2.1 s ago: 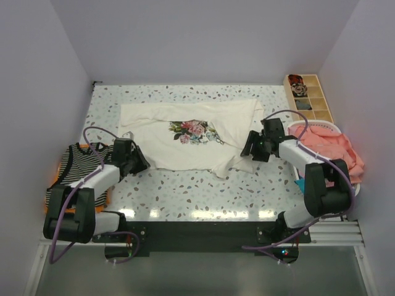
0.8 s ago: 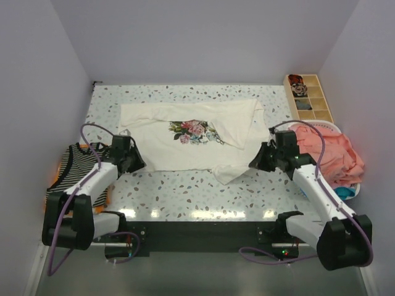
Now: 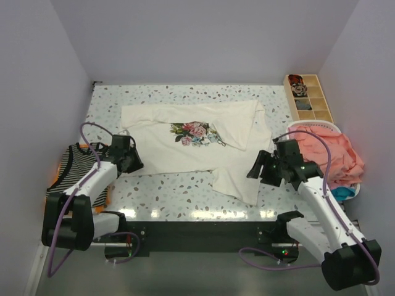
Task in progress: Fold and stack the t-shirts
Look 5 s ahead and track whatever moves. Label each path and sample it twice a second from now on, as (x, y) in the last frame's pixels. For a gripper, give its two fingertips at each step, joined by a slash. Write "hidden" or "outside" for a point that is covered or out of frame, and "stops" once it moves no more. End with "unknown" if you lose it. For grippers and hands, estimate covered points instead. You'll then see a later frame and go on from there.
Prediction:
white floral t-shirt: (199, 142) (199, 142) (199, 142) (199, 142) (199, 142) (199, 141) (198, 140) (196, 137) (195, 134) (195, 132) (194, 131)
robot's left gripper: (138, 167)/(142, 165) (127, 173)/(137, 168) (124, 181)/(135, 172) (125, 176)/(128, 172) (126, 173)/(126, 173) (125, 177)/(125, 177) (123, 165)/(123, 165) (122, 166)/(122, 166) (122, 163)/(122, 163) (121, 151)/(121, 151) (126, 143)/(126, 143)
robot's right gripper: (248, 176)/(260, 181) (246, 183)/(259, 187) (245, 185)/(258, 190) (247, 191)/(259, 196) (249, 199)/(258, 204) (249, 197)/(249, 197) (253, 176)/(253, 176) (260, 153)/(260, 153) (262, 143)/(262, 143) (263, 129)/(263, 129) (259, 125)/(259, 125)

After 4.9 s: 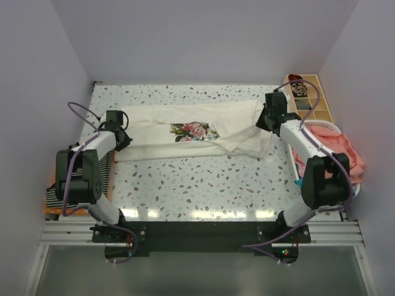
white floral t-shirt: (194, 131) (194, 130) (194, 130) (194, 130) (194, 130) (194, 130) (192, 129) (192, 129) (192, 129) (193, 133) (199, 144)
robot's left gripper: (125, 145)/(125, 145) (124, 138)/(128, 136) (119, 132)/(136, 122) (127, 145)/(144, 136) (128, 146)/(144, 136) (128, 147)/(145, 137) (130, 150)/(146, 141) (131, 146)/(148, 137) (146, 108)/(160, 103) (150, 125)/(165, 120) (174, 160)/(190, 158)
robot's right gripper: (261, 125)/(261, 125) (251, 118)/(258, 121) (241, 110)/(254, 116) (234, 134)/(244, 140) (231, 137)/(240, 143) (233, 137)/(233, 137) (220, 112)/(226, 116) (222, 116)/(232, 120) (229, 129)/(240, 133) (235, 130)/(248, 134) (227, 105)/(240, 110)

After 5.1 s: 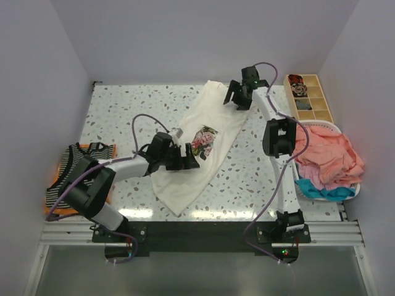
white floral t-shirt: (200, 147) (209, 162) (208, 162) (208, 162) (205, 152) (204, 151) (203, 149) (203, 149) (203, 149) (204, 153) (206, 158)
robot's left gripper: (183, 168)/(199, 167) (202, 177)/(219, 179) (190, 112)/(207, 113) (206, 114)/(220, 115) (199, 100)/(210, 101) (191, 98)/(204, 99) (162, 109)/(181, 110) (139, 136)/(159, 132) (140, 144)/(160, 140) (143, 147)/(163, 144) (151, 150)/(170, 148)
robot's right gripper: (224, 104)/(237, 109) (208, 105)/(218, 110) (230, 103)/(243, 106) (224, 166)/(238, 168) (213, 184)/(226, 184) (202, 185)/(214, 183) (193, 193)/(206, 186) (201, 188)/(215, 179) (202, 195)/(215, 185) (206, 207)/(219, 196) (221, 174)/(240, 168)

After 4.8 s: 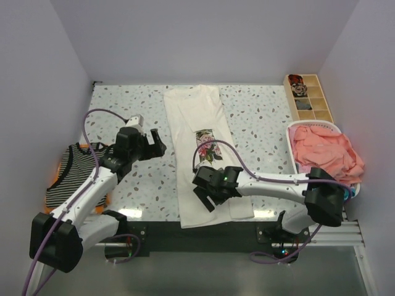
white floral t-shirt: (206, 158) (206, 158) (207, 157) (207, 154) (206, 153) stops
robot's left gripper: (146, 150)/(165, 147) (169, 131)/(186, 129) (191, 105)/(206, 104) (194, 100)/(209, 100) (198, 98)/(211, 99) (197, 99)/(210, 101) (171, 113)/(188, 115) (158, 177)/(173, 175) (155, 202)/(167, 197) (154, 209)/(168, 205) (166, 206)/(179, 204)
robot's right gripper: (211, 205)/(227, 192) (235, 162)/(254, 161) (234, 164)/(253, 163) (233, 179)/(251, 178) (220, 181)/(235, 182) (225, 181)/(243, 180) (234, 185)/(253, 185) (232, 195)/(250, 196) (233, 206)/(251, 208) (230, 203)/(246, 206) (229, 202)/(245, 205)

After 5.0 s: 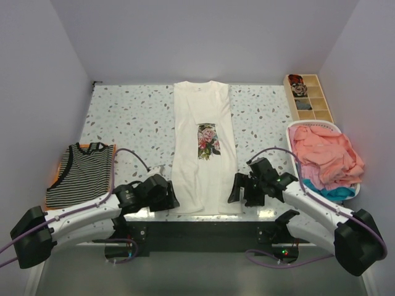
white floral t-shirt: (204, 150) (204, 150) (204, 150) (204, 149) (204, 139) (203, 131) (203, 128) stops
robot's left gripper: (166, 206)/(179, 204) (168, 207)/(179, 205) (173, 206)/(176, 205) (176, 200)/(176, 200) (178, 179)/(178, 179) (175, 157)/(175, 157) (179, 143)/(179, 143) (174, 133)/(177, 132) (168, 128)/(186, 127) (182, 140)/(197, 141) (186, 136)/(201, 136)
robot's right gripper: (228, 201)/(245, 205) (232, 205)/(243, 208) (236, 209)/(238, 210) (237, 203)/(238, 203) (234, 176)/(234, 176) (229, 156)/(230, 156) (231, 146)/(232, 146) (234, 135)/(242, 136) (229, 123)/(243, 125) (216, 139)/(229, 141) (215, 140)/(228, 142)

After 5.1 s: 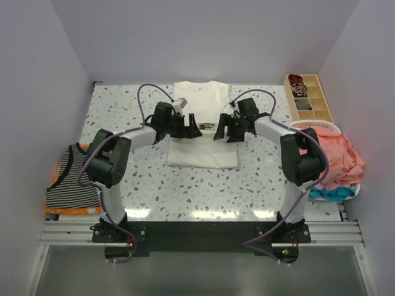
robot's left gripper: (187, 133)/(201, 134) (180, 125)/(195, 127) (165, 126)/(183, 128) (164, 161)/(180, 161) (168, 164)/(176, 164) (172, 163)/(172, 163) (170, 162)/(170, 162) (161, 159)/(178, 159) (172, 156)/(186, 157) (175, 158)/(186, 159) (180, 161)/(180, 161)
robot's right gripper: (215, 138)/(227, 141) (216, 130)/(229, 132) (226, 126)/(240, 127) (230, 157)/(245, 159) (232, 161)/(240, 162) (236, 163)/(237, 163) (239, 160)/(245, 161) (237, 155)/(251, 157) (233, 158)/(245, 163) (231, 159)/(239, 164) (233, 163)/(233, 163)

